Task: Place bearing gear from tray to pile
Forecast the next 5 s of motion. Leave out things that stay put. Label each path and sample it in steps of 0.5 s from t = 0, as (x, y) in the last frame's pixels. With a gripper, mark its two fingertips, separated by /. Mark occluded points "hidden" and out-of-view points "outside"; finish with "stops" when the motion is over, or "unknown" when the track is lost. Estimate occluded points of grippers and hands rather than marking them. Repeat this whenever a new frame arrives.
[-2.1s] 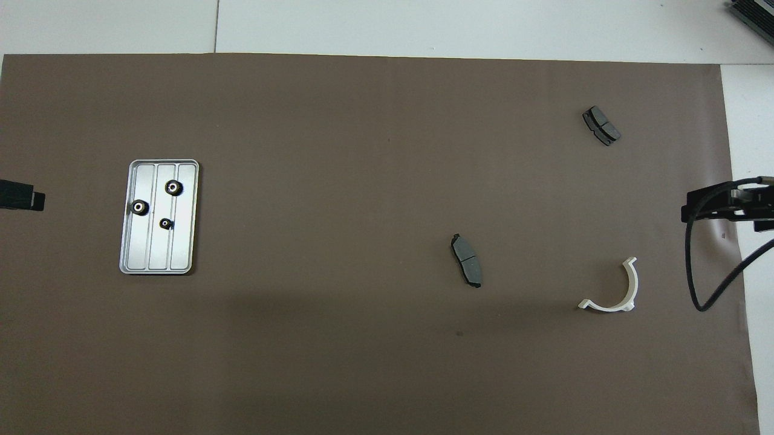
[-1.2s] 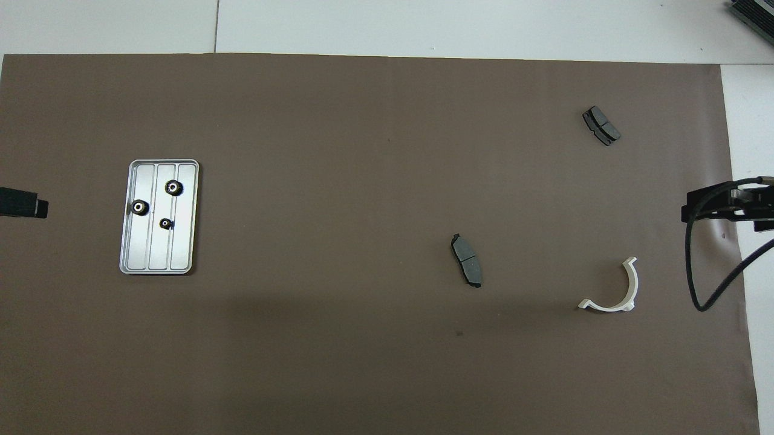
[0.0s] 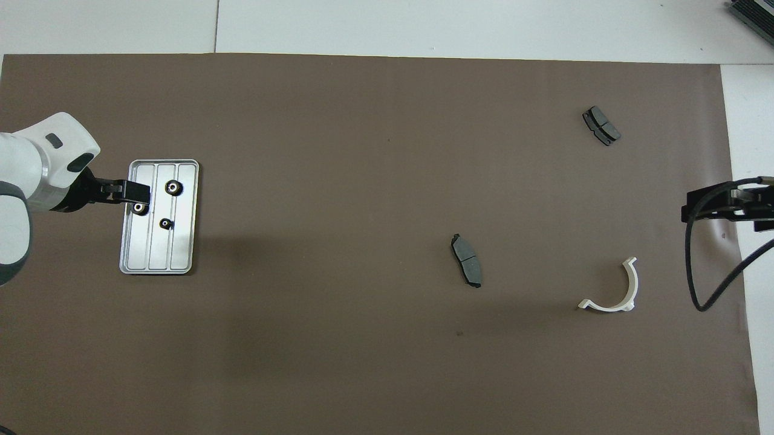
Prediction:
small black bearing gear: (166, 224) (166, 224) (166, 224) (166, 224) (166, 224) (166, 224) (166, 224) (166, 224) (165, 218) (180, 201) (250, 196)
robot's left gripper: (150, 197)/(100, 197) (165, 209)/(118, 212) (176, 208)/(133, 211) (182, 210)/(143, 213) (182, 217)/(148, 221) (181, 221)/(150, 224) (176, 222)/(156, 224) (174, 222)/(158, 224) (171, 222)/(160, 223) (168, 202)/(156, 204) (254, 204)/(243, 208)

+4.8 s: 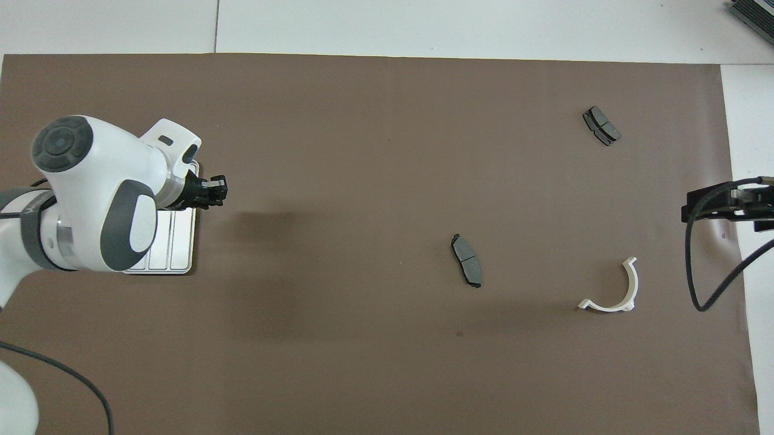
small black bearing gear: (218, 191) (300, 203) hidden hidden (370, 222) (370, 222) (370, 222) hidden hidden hidden hidden
robot's left gripper: (220, 199)/(209, 202) (302, 217)/(291, 221) (353, 222)/(342, 227) (372, 219)/(358, 224) (353, 202)/(329, 213) (251, 171)/(225, 179) (178, 175)/(150, 178) (177, 190)/(150, 193) (181, 189)/(154, 193) (182, 188)/(157, 193) (185, 187)/(164, 191)
robot's right gripper: (757, 222)/(688, 214) (757, 222)/(688, 214) (757, 222)/(688, 214) (757, 222)/(688, 214) (756, 222)/(687, 214) (679, 200)/(615, 201) (500, 196)/(446, 200) (395, 209)/(358, 214) (385, 213)/(361, 218) (383, 215)/(362, 219) (378, 217)/(368, 219)

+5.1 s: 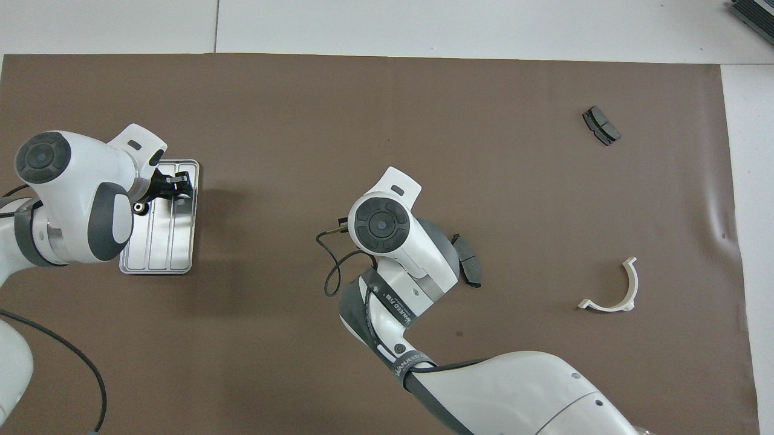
large black bearing gear: (174, 187) (174, 187) (189, 182) (224, 169) (322, 185) hidden hidden (379, 242) (379, 242) (379, 242) hidden
robot's left gripper: (185, 187)/(164, 191) (181, 187)/(166, 190) (180, 185)/(165, 188) (223, 175)/(208, 180) (315, 196)/(302, 204) (374, 221)/(360, 229) (393, 230)/(371, 243) (327, 189)/(298, 208) (214, 167)/(180, 180) (168, 183)/(133, 191) (150, 201)/(117, 212)
robot's right gripper: (379, 215)/(369, 217) (426, 185)/(415, 187) (534, 158)/(522, 161) (590, 173)/(580, 175) (589, 187)/(580, 188) (603, 175)/(569, 182) (631, 159)/(586, 166) (593, 170)/(544, 176) (487, 204)/(438, 209) (417, 224)/(372, 228) (401, 229)/(360, 232)

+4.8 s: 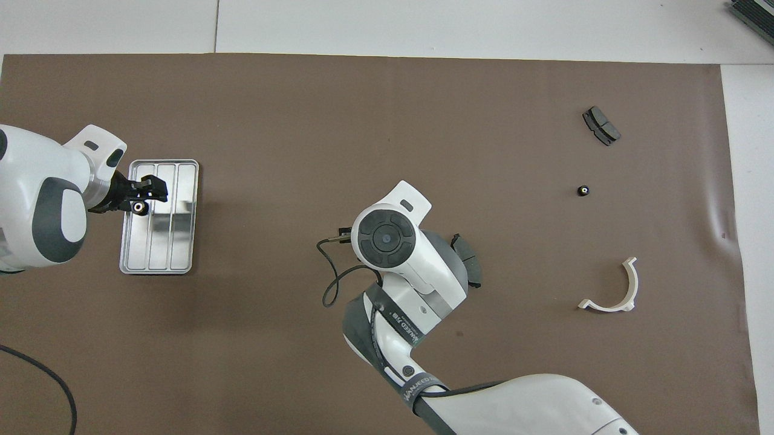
large black bearing gear: (140, 208) (140, 208) (140, 208) (140, 208) (140, 208) (140, 208) (140, 208) (156, 190) (236, 187) hidden hidden
robot's left gripper: (161, 195)/(128, 204) (148, 200)/(116, 213) (149, 195)/(120, 210) (155, 196)/(128, 212) (154, 199)/(131, 212) (151, 200)/(134, 210) (149, 201)/(135, 209) (157, 189)/(143, 197) (242, 185)/(229, 195) (319, 210)/(306, 220) (360, 220)/(344, 230)
robot's right gripper: (400, 228)/(358, 232) (403, 235)/(362, 239) (400, 238)/(365, 241) (395, 234)/(363, 237) (393, 236)/(367, 239) (388, 236)/(372, 238) (409, 221)/(393, 221) (534, 188)/(516, 190) (581, 210)/(565, 214) (570, 229)/(555, 232) (582, 224)/(545, 232)

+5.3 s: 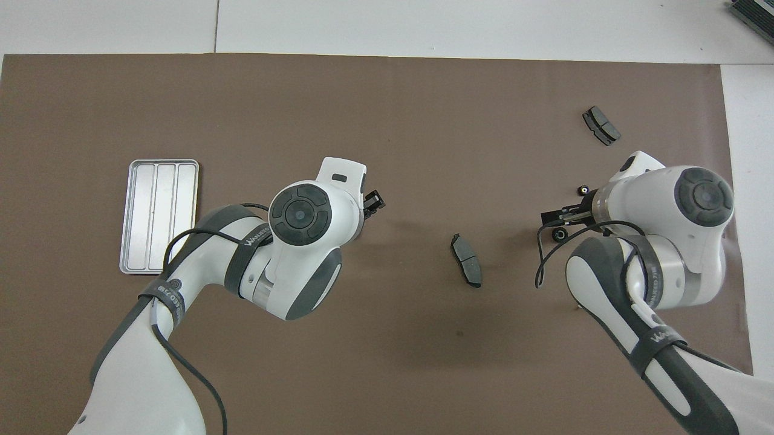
robot's left gripper: (370, 207)/(339, 227) (293, 182)/(253, 199) (182, 178)/(137, 185) (96, 176)/(42, 180) (57, 186)/outside (112, 191)/(49, 185) (100, 193)/(35, 186) (94, 191)/(27, 187) (88, 189)/(22, 189) (65, 190)/outside (83, 190)/(18, 189)
robot's right gripper: (592, 209)/(549, 217) (550, 199)/(503, 204) (457, 216)/(409, 218) (408, 229)/(362, 231) (380, 230)/(337, 233) (377, 225)/(337, 228) (373, 225)/(342, 228) (367, 229)/(337, 233) (364, 229)/(338, 232) stops

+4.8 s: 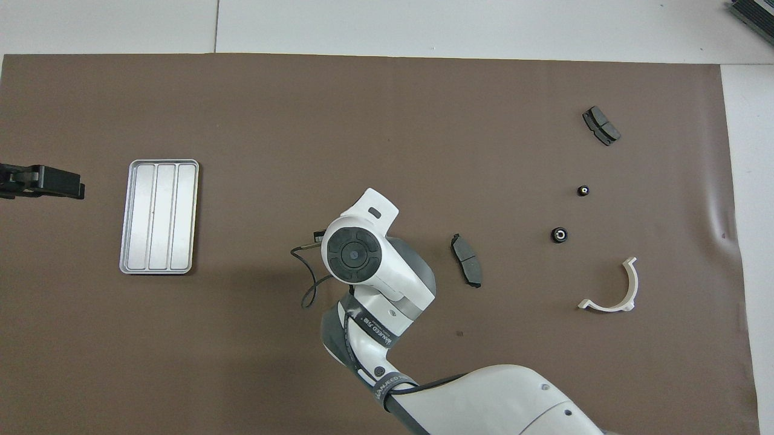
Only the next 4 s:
robot's right gripper: (359, 228)/(344, 230) (376, 211)/(360, 212) (472, 172)/(455, 173) (540, 171)/(524, 173) (545, 184)/(530, 186) (555, 183)/(528, 186) (599, 161)/(551, 159) (697, 181)/(637, 172) (755, 219)/(685, 208)

